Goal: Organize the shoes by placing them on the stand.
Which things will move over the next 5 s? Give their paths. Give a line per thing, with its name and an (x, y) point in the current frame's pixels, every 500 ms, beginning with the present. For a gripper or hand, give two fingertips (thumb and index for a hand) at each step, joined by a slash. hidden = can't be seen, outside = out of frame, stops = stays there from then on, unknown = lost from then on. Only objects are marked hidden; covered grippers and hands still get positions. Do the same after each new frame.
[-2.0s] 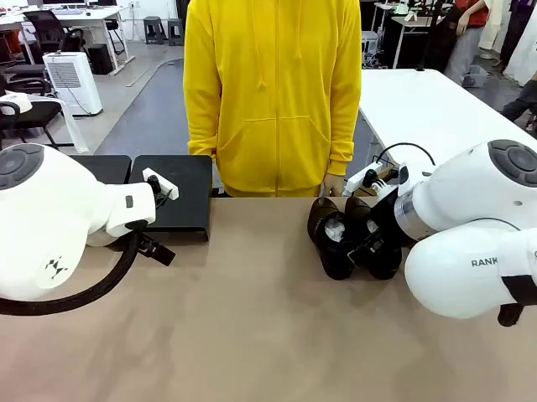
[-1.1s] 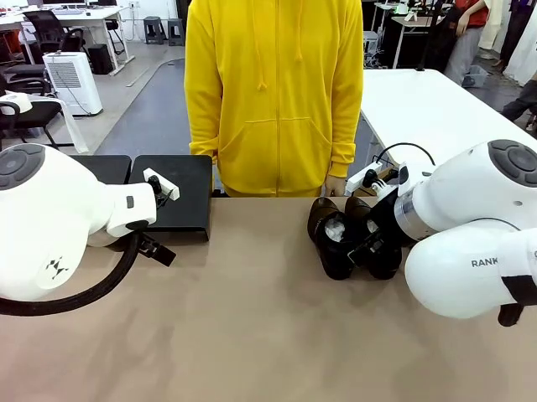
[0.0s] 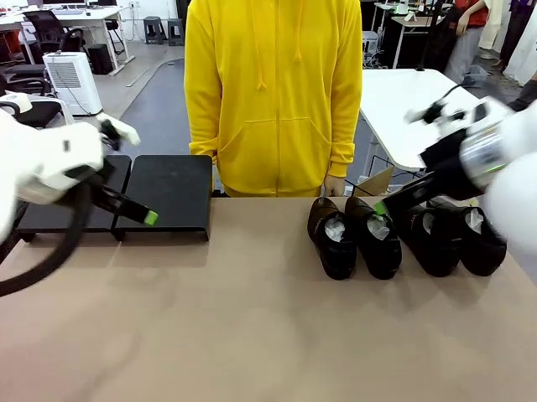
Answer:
black leather shoe: (425, 236) (425, 236) (425, 236) (425, 236) (382, 155) (292, 113) (283, 122) (285, 117) (282, 107) (283, 100) (287, 95)
brown shoe brush: hidden hidden hidden hidden hidden hidden (242, 143) (271, 103) (266, 95) (266, 88) (271, 84)
hand on the left: (213, 174)/(206, 186) (214, 176)/(207, 188) (214, 178)/(207, 188) outside outside outside (245, 133)/(248, 143) (274, 86)/(279, 91) (271, 77)/(275, 83) (270, 71)/(274, 76) (274, 68)/(278, 69)
hand on the right: (326, 196)/(333, 201) (332, 195)/(341, 200) (394, 193)/(429, 203) (404, 223)/(441, 219) (354, 141)/(378, 157) (280, 102)/(280, 135) (288, 100)/(286, 138) (296, 96)/(294, 133) (299, 90)/(290, 122) (302, 86)/(288, 114) (308, 86)/(289, 112)
robot's left gripper: (149, 217)/(119, 201) (92, 193)/(72, 183) (101, 194)/(80, 184) (94, 193)/(72, 183) stops
robot's right gripper: (417, 192)/(386, 205) (493, 198)/(475, 204) (498, 198)/(485, 201) (502, 203)/(487, 207) (502, 204)/(487, 208) (492, 176)/(476, 176) (434, 182)/(405, 184) (445, 175)/(417, 176) (421, 176)/(375, 180) (390, 198)/(348, 202) (369, 211)/(342, 211)

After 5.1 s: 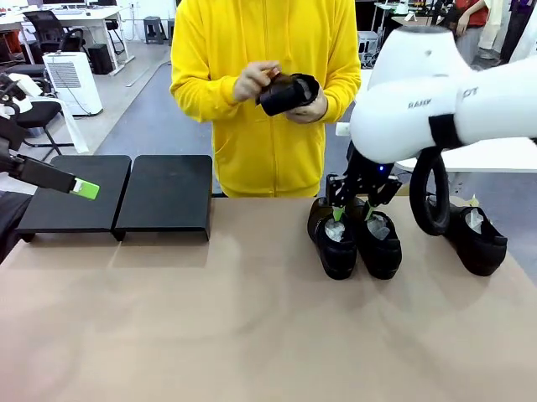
black leather shoe: (332, 238) (332, 238) (332, 238) (332, 238) (330, 238) (326, 238) (307, 252) (268, 305) (251, 333) (248, 340) (249, 339)
black leather shoe: (288, 95) (281, 98) (277, 103) (276, 114) (280, 131) (279, 136) (275, 141) (273, 142) (276, 141) (282, 130) (290, 113)
brown shoe brush: (272, 84) (253, 96) (250, 94) (249, 101) (262, 121) (269, 127) (268, 125) (264, 127) (266, 136) (266, 129) (265, 110)
hand on the left: (275, 68)/(279, 68) (255, 79)/(258, 85) (250, 80)/(252, 86) (250, 87)/(255, 97) (263, 106)/(271, 117) (272, 113)/(279, 126) (271, 111)/(277, 122) (266, 112)/(274, 125) (268, 122)/(276, 136) (269, 116)/(273, 130) (268, 96)/(265, 110)
hand on the right: (309, 85)/(289, 111) (303, 85)/(288, 110) (295, 88)/(287, 109) (291, 98)/(288, 123) (289, 108)/(285, 130) (286, 111)/(283, 134) (287, 114)/(288, 139) (288, 115)/(291, 141) (289, 115)/(291, 140) (295, 104)/(294, 136) (305, 87)/(299, 131)
robot's right gripper: (366, 216)/(340, 215) (364, 229)/(339, 229) (358, 233)/(334, 233) (355, 239)/(332, 239) (348, 240)/(343, 240) (346, 236)/(345, 236) (330, 254)/(328, 254) (286, 304)/(284, 304) (272, 336)/(270, 336) (266, 347)/(251, 345) (279, 339)/(240, 332)

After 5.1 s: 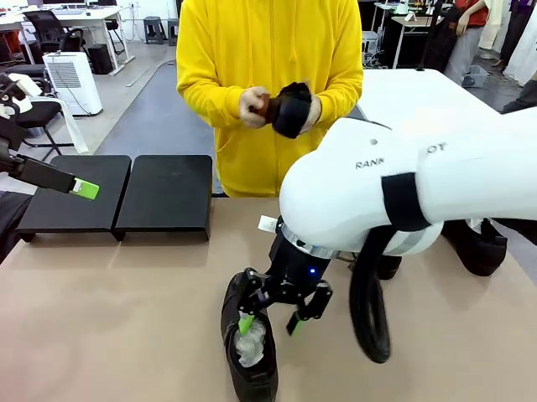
black leather shoe: (291, 110) (314, 106) (331, 106) (333, 110) (324, 108) (330, 108) (330, 108) (330, 109) (333, 108) (329, 101) (327, 97)
brown shoe brush: (265, 106) (284, 95) (296, 93) (292, 101) (297, 94) (289, 107) (287, 107) (294, 103) (298, 102) (299, 94) (300, 90)
hand on the left: (268, 92)/(263, 106) (283, 82)/(286, 89) (294, 79)/(300, 86) (293, 85)/(298, 95) (301, 78)/(313, 79) (295, 93)/(307, 90) (294, 93)/(304, 90) (301, 89)/(313, 85) (303, 89)/(316, 87) (300, 82)/(312, 80) (299, 78)/(309, 75)
hand on the right: (307, 84)/(300, 131) (326, 92)/(304, 120) (330, 90)/(306, 111) (336, 92)/(314, 123) (343, 89)/(321, 128) (338, 89)/(335, 131) (335, 88)/(331, 132) (336, 88)/(330, 133) (334, 89)/(331, 129) (330, 87)/(321, 116) (328, 86)/(314, 108)
robot's left gripper: (94, 193)/(73, 183) (94, 193)/(73, 183) (94, 193)/(73, 183) (104, 192)/(82, 183) (167, 228)/(130, 220) (173, 245)/(134, 234) (245, 330)/(185, 318) (301, 350)/(236, 346) (327, 343)/(266, 349) (316, 343)/(262, 350) (308, 338)/(258, 345)
robot's right gripper: (287, 336)/(243, 330) (292, 337)/(242, 330) (292, 337)/(242, 330) (357, 319)/(307, 310) (435, 310)/(384, 287) (444, 313)/(395, 284) stops

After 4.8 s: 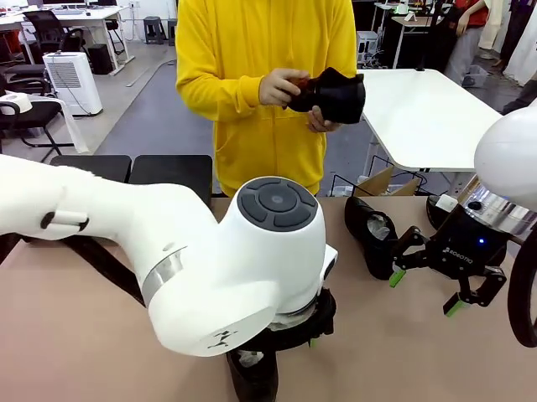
black leather shoe: (249, 339) (250, 339) (252, 340) (253, 340) (241, 324) (164, 235) (112, 201) (104, 193) (74, 164) (66, 176) (59, 185)
black leather shoe: (326, 96) (328, 97) (331, 98) (341, 101) (337, 109) (334, 111) (334, 116) (328, 106) (326, 113) (328, 126) (343, 147)
brown shoe brush: (300, 90) (300, 90) (301, 90) (291, 94) (293, 96) (295, 103) (296, 104) (295, 106) (268, 110) (256, 125) (249, 138)
hand on the left: (299, 78)/(309, 75) (300, 78)/(310, 75) (300, 77)/(311, 75) (297, 80)/(306, 78) (302, 83)/(314, 80) (307, 90)/(320, 89) (307, 90)/(318, 88) (300, 95)/(295, 113) (268, 99)/(278, 113) (257, 114)/(263, 130) (251, 128)/(253, 145)
hand on the right: (328, 85)/(315, 108) (327, 86)/(312, 109) (326, 87)/(310, 109) (338, 90)/(321, 116) (336, 92)/(321, 124) (329, 90)/(335, 135) (326, 97)/(333, 138) (326, 94)/(311, 123) (329, 95)/(313, 131) (329, 101)/(315, 133) (341, 118)/(336, 144)
robot's left gripper: (311, 339)/(259, 346) (307, 343)/(257, 349) (295, 351)/(266, 354) (277, 351)/(272, 351) (287, 352)/(285, 352) (194, 256)/(192, 256) (126, 214)/(124, 214) (120, 210)/(117, 209) (79, 181)/(77, 180) (77, 192)/(75, 191) (66, 194)/(64, 194)

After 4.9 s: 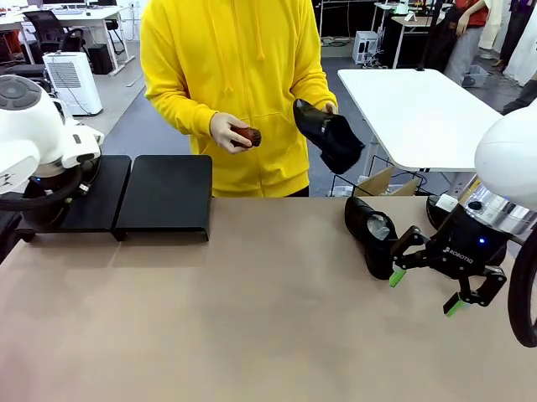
black leather shoe: (329, 136) (398, 194) (416, 218) (422, 233) stops
black leather shoe: (467, 235) (467, 235) (467, 235) (467, 235) (467, 235) (467, 235) (467, 235) (467, 235) (467, 231) (448, 193) (353, 119)
brown shoe brush: (246, 137) (260, 142) (264, 144) (266, 144) (253, 143) (245, 143) (244, 142) (259, 143) (252, 139) (257, 141) (266, 142)
hand on the left: (248, 126)/(251, 144) (263, 132)/(263, 150) (267, 133)/(267, 152) (269, 134)/(267, 153) (256, 133)/(256, 152) (246, 133)/(248, 152) (246, 132)/(248, 152) (261, 133)/(260, 153) (255, 131)/(249, 150) (259, 133)/(255, 152) (268, 133)/(268, 152)
hand on the right: (330, 106)/(317, 135) (386, 166)/(410, 181) (405, 190)/(432, 198) (414, 206)/(437, 207) (354, 192)/(366, 196) (315, 186)/(321, 192) (316, 185)/(321, 192) (406, 182)/(420, 183) (446, 207)/(470, 211) (428, 178)/(448, 189) (337, 106)/(336, 139)
robot's left gripper: (68, 197)/(66, 196) (64, 191)/(62, 190) (66, 191)/(62, 190) (66, 187)/(44, 182) (64, 185)/(22, 176) (66, 183)/(24, 173) (57, 153)/(10, 143) (44, 143)/outside (52, 156)/(8, 158) stops
robot's right gripper: (444, 313)/(395, 284) (444, 313)/(395, 284) (444, 313)/(395, 284) (444, 313)/(395, 284) (444, 313)/(395, 284) (444, 313)/(395, 284) (444, 313)/(395, 284) (444, 313)/(395, 284) (465, 319)/(409, 297) (493, 318)/(431, 302) (496, 300)/(436, 289)

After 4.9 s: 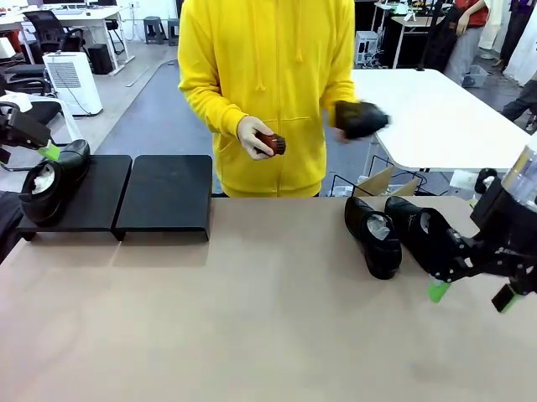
black leather shoe: (362, 120) (318, 118) (285, 116) (291, 116) (296, 114) (298, 110) (300, 108) (298, 109) (290, 113) (286, 117) (289, 129)
brown shoe brush: (270, 143) (247, 138) (235, 130) (264, 112) (283, 100) (288, 96) (278, 103) (285, 94) (276, 97) (265, 101) (277, 115)
hand on the left: (273, 134)/(273, 153) (249, 127)/(248, 146) (236, 118)/(235, 134) (266, 98)/(270, 102) (285, 86)/(293, 82) (289, 84)/(298, 79) (282, 89)/(290, 89) (287, 81)/(297, 77) (277, 84)/(284, 87) (265, 88)/(271, 98) (279, 101)/(288, 112)
hand on the right: (343, 107)/(342, 139) (314, 99)/(308, 138) (293, 93)/(283, 136) (300, 92)/(293, 135) (306, 91)/(300, 134) (312, 90)/(300, 131) (317, 89)/(299, 130) (315, 89)/(299, 130) (308, 94)/(298, 124) (302, 100)/(299, 118) (300, 105)/(297, 124)
robot's right gripper: (494, 312)/(433, 298) (459, 250)/(410, 247) (424, 232)/(382, 231) (425, 231)/(383, 232) (416, 218)/(379, 216) (408, 222)/(382, 221) (396, 220)/(371, 220) (380, 233)/(356, 234) (376, 235)/(352, 237) (370, 243)/(349, 244) (365, 244)/(362, 244)

